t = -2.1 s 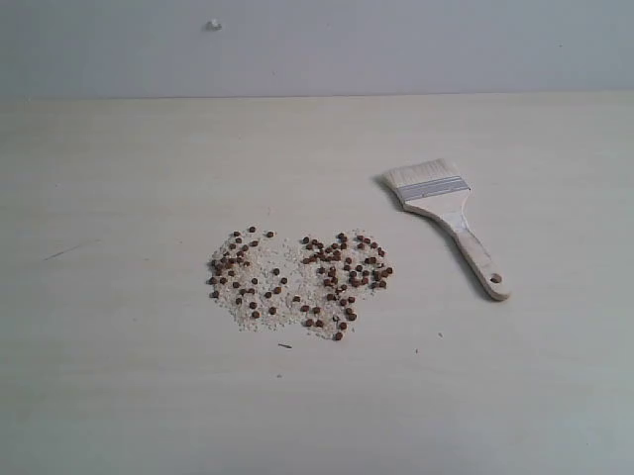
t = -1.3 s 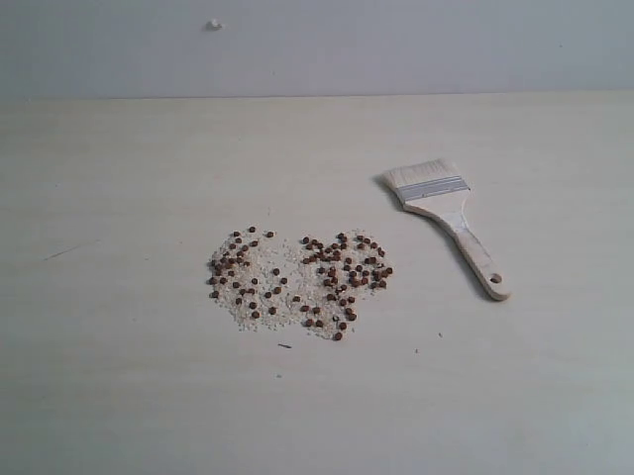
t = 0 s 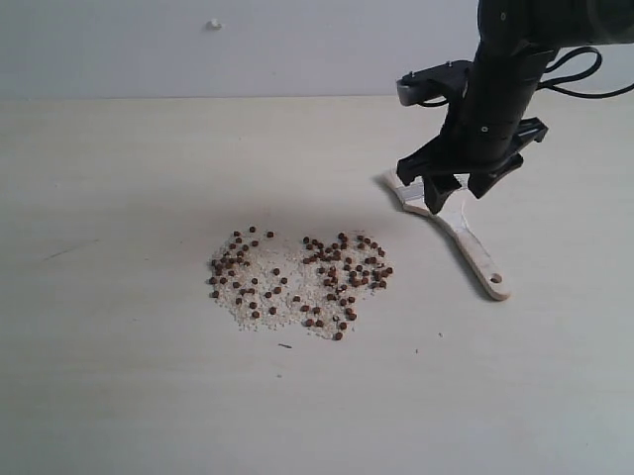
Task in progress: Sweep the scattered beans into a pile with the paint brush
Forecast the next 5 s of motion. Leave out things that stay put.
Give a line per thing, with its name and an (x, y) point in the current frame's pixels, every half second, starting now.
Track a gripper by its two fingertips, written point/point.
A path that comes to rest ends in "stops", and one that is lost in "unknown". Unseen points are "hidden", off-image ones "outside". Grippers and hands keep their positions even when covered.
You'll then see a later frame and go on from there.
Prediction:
wooden paint brush: (445, 216) (445, 216) (445, 216) (445, 216) (445, 216) (441, 210) (447, 189) (424, 196) (414, 196) (411, 196) (401, 184)
robot's left gripper: outside outside outside outside outside outside outside outside outside outside outside/(20, 8)
robot's right gripper: (430, 206)/(473, 192) (429, 225)/(473, 211) (437, 244)/(480, 230) (436, 244)/(479, 231) (434, 242)/(471, 231) (440, 235)/(463, 228) (449, 211)/(472, 204) (425, 217)/(448, 212) (420, 216)/(441, 211) stops

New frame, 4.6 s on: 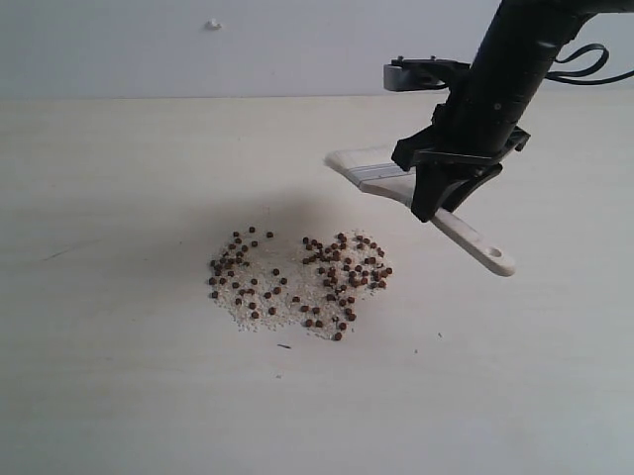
wooden paint brush: (410, 196) (398, 181) (386, 165) (375, 157) (372, 156) (371, 155) (354, 174) (265, 129) (232, 109) (216, 100) (208, 93)
robot's left gripper: outside outside/(107, 81) (284, 102)/(270, 167) (363, 112)/(337, 161) (371, 121)/(348, 157) (359, 135)/(352, 149) (345, 151)/(339, 161) (280, 129)/(281, 141) (192, 90)/(201, 98) (184, 92)/(191, 96) (199, 93)/(202, 98)
robot's right gripper: (417, 216)/(439, 211) (417, 216)/(438, 211) (395, 182)/(416, 178) (378, 176)/(398, 174) (377, 176)/(397, 174) (376, 176)/(396, 173) (368, 150)/(406, 143) outside outside (335, 20)/outside (292, 85)/(317, 60)

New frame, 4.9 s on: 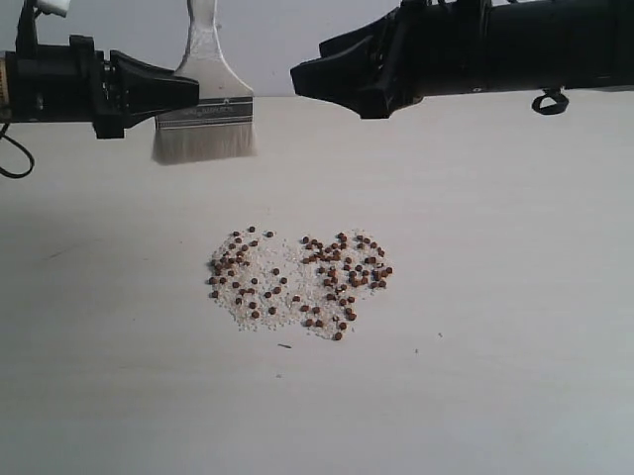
wooden paint brush: (204, 92) (223, 98) (243, 105) (267, 113) (271, 108) (278, 107) (277, 95) (282, 96) (287, 97) (311, 96) (364, 93)
robot's left gripper: (198, 89)/(202, 94) (223, 100)/(225, 107) (232, 103)/(234, 109) (262, 113)/(263, 121) (265, 109)/(268, 116) (270, 108)/(273, 115) (271, 96)/(274, 102) (271, 96)/(274, 102) (283, 99)/(285, 105) (285, 99)/(288, 105) (277, 73)/(293, 101)
robot's right gripper: (293, 80)/(320, 57) (268, 32)/(290, 8) (255, 22)/outside (255, 40)/(273, 20) (255, 38)/(270, 21) (262, 31)/(272, 22) (257, 15)/(269, 3) (256, 8)/outside (255, 8)/outside (258, 6)/outside (278, 14)/(283, 10)

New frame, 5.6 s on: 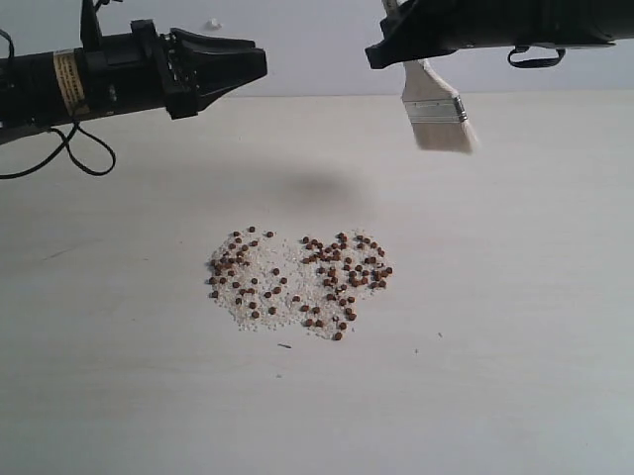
wooden paint brush: (428, 89) (407, 66) (386, 43) (380, 22) (384, 6) (392, 5) (305, 115) (261, 165) (216, 214) (234, 221) (256, 205)
robot's left gripper: (260, 53)/(270, 63) (219, 48)/(219, 49) outside outside outside outside outside stops
robot's right gripper: (386, 27)/(394, 23) outside outside outside outside outside (338, 0)/(348, 7) (201, 107)/(213, 111) (192, 147)/(203, 149) (250, 155)/(261, 157) (283, 129)/(294, 131)

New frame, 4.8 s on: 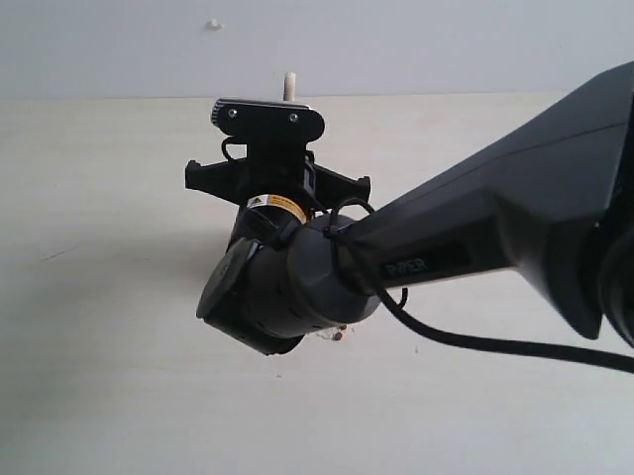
wooden paint brush: (266, 212) (243, 196) (228, 214) (250, 186) (232, 176) (252, 209) (271, 241) (265, 221) (252, 188) (270, 228) (287, 267)
brown beans and white grains: (310, 280) (311, 280) (311, 280) (317, 279) (319, 279) (322, 279) stops
robot's right gripper: (282, 141)/(293, 142) (245, 114)/(256, 118) (244, 141)/(254, 144) (276, 114)/(287, 118) (194, 140)/(206, 138) (219, 181)/(230, 180) (259, 181)/(270, 180) (255, 148)/(267, 146) (204, 123)/(215, 116) (260, 196)/(264, 188) (262, 285)/(263, 276)

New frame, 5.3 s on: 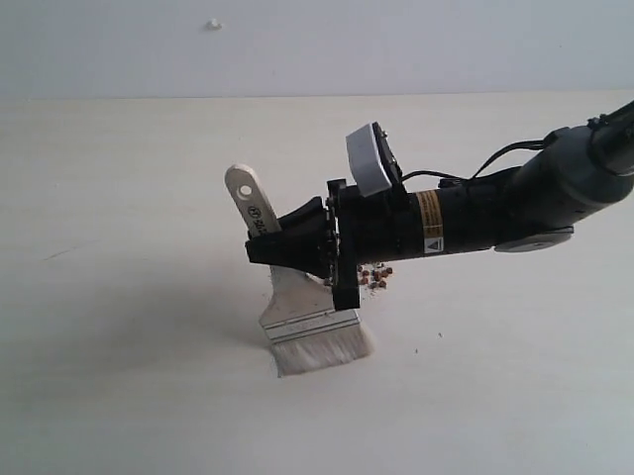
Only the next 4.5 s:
wooden paint brush: (298, 291) (328, 212) (359, 133) (429, 94) (485, 103) (493, 152) (452, 87) (517, 66) (552, 121) (574, 192)
robot's right gripper: (247, 251)/(249, 243) (233, 208)/(234, 201) (277, 65)/(285, 58) (355, 72)/(364, 67) outside (493, 98)/(506, 97) (398, 23)/(407, 14) outside (484, 59)/(497, 51) (590, 130)/(606, 129)

